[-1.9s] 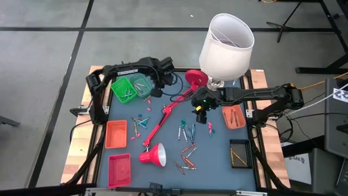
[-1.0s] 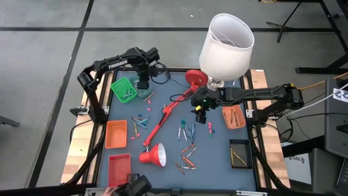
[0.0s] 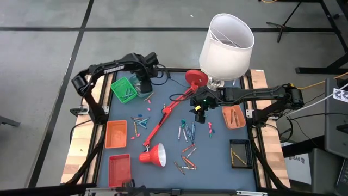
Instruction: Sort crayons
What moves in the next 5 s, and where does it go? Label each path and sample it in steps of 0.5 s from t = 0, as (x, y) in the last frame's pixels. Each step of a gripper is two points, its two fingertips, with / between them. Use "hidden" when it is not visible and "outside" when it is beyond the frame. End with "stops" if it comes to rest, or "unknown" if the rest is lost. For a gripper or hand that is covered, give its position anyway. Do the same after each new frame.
robot's left gripper: (147, 82)/(148, 85) (147, 99)/(148, 102) (149, 113)/(150, 116) (148, 116)/(149, 119) (148, 117)/(149, 119) (150, 118)/(150, 118) (157, 111)/(157, 111) (142, 97)/(142, 97) (131, 88)/(131, 88) (125, 93)/(125, 93) (128, 90)/(130, 93)
robot's right gripper: (190, 111)/(191, 106) (190, 111)/(191, 105) (190, 111)/(191, 105) (190, 111)/(191, 105) (190, 111)/(190, 105) (190, 111)/(190, 105) (190, 111)/(191, 105) (189, 111)/(191, 106) (189, 111)/(191, 106) (189, 111)/(191, 106) (191, 129)/(191, 123)

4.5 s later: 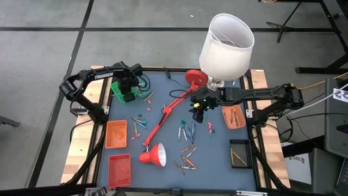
red crayon: (190, 162) (190, 162) (190, 162) (190, 162) (190, 162) (190, 162) (190, 162) (190, 161) (188, 159) (185, 149) (174, 141)
robot's left gripper: (125, 93)/(125, 93) (128, 90)/(130, 93) (128, 90)/(130, 92) (129, 90)/(130, 93) (129, 90)/(130, 93) (129, 90)/(130, 93) (129, 90)/(130, 92) (133, 84)/(134, 87) (145, 90)/(146, 93) (159, 117)/(158, 120) (167, 131)/(166, 135)
robot's right gripper: (189, 111)/(191, 106) (191, 129)/(191, 123) (192, 145)/(192, 139) (187, 157)/(187, 151) (189, 163)/(190, 157) (189, 166)/(190, 161) (189, 165)/(190, 160) (190, 162)/(190, 160) (190, 162)/(190, 161) (187, 149)/(188, 148) (175, 142)/(175, 141)

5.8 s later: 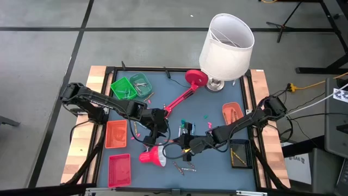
red crayon: (169, 141) (168, 139) (167, 136) (167, 136) (167, 136) (157, 143) hidden hidden hidden hidden hidden
robot's left gripper: (167, 133)/(166, 137) (168, 134)/(167, 138) (169, 132)/(167, 136) (167, 133)/(166, 135) (167, 134)/(166, 135) (157, 141)/(156, 141) (131, 155)/(131, 156) (120, 164)/(120, 165) (116, 164)/(115, 166) (119, 160)/(119, 166) (122, 158)/(122, 164)
robot's right gripper: (173, 142)/(173, 140) (173, 137)/(173, 136) (170, 138)/(170, 136) (169, 138)/(169, 136) (169, 139)/(169, 137) (171, 148)/(171, 140) (175, 154)/(174, 147) (177, 154)/(176, 146) (183, 151)/(182, 143) (189, 153)/(187, 146) (189, 154)/(187, 147)

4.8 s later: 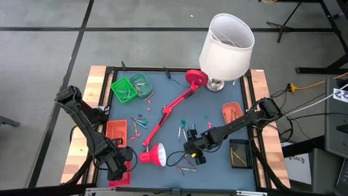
gray-green crayon: hidden hidden hidden hidden hidden (176, 146) (169, 144) (163, 142) (162, 141) (162, 139) (162, 137)
robot's left gripper: (121, 159)/(121, 165) (123, 159)/(122, 164) (123, 159)/(123, 165) (127, 157)/(127, 163) (137, 147)/(138, 153) (146, 143)/(146, 149) (158, 142)/(158, 148) (162, 138)/(162, 143) (162, 140)/(162, 143) (162, 141)/(162, 141) (155, 128)/(155, 129)
robot's right gripper: (189, 154)/(188, 147) (190, 156)/(187, 149) (191, 158)/(188, 151) (192, 156)/(189, 151) (190, 153)/(190, 152) (183, 152)/(183, 151) (170, 141)/(170, 140) (164, 142)/(164, 141) (164, 141)/(164, 140) (164, 142)/(164, 139) (169, 143)/(168, 137)

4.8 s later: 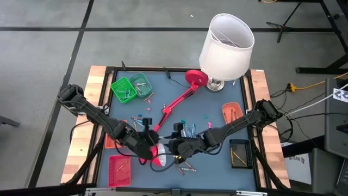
robot's left gripper: (160, 137)/(160, 137) (147, 112)/(148, 113) (140, 87)/(140, 87) (137, 81)/(138, 81) (138, 78)/(139, 80) (137, 77)/(139, 80) (138, 77)/(139, 80) (139, 76)/(141, 79) (140, 76)/(142, 78) stops
robot's right gripper: (165, 144)/(164, 138) (175, 146)/(175, 140) (178, 153)/(177, 146) (180, 158)/(179, 152) (183, 165)/(183, 158) (183, 164)/(184, 157) (183, 163)/(184, 157) (184, 162)/(185, 157) (186, 158)/(186, 158) (188, 156)/(188, 156) (201, 141)/(201, 141)

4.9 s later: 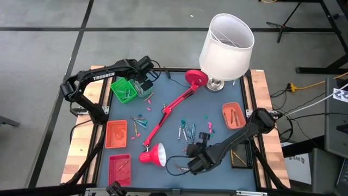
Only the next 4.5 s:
robot's left gripper: (141, 74)/(143, 77) (141, 74)/(143, 77) (142, 75)/(143, 77) (142, 75)/(144, 77) (142, 75)/(144, 77) (142, 75)/(144, 77) (151, 83)/(152, 85) (145, 103)/(146, 106) (134, 113)/(134, 116) (130, 115)/(130, 118)
robot's right gripper: (196, 147)/(196, 147) (213, 122)/(213, 122) (227, 115)/(227, 114) (231, 113)/(233, 110) (230, 114)/(234, 110) (232, 114)/(235, 110) (230, 114)/(233, 110) (229, 114)/(233, 110) (228, 113)/(232, 109) (225, 114)/(229, 110)

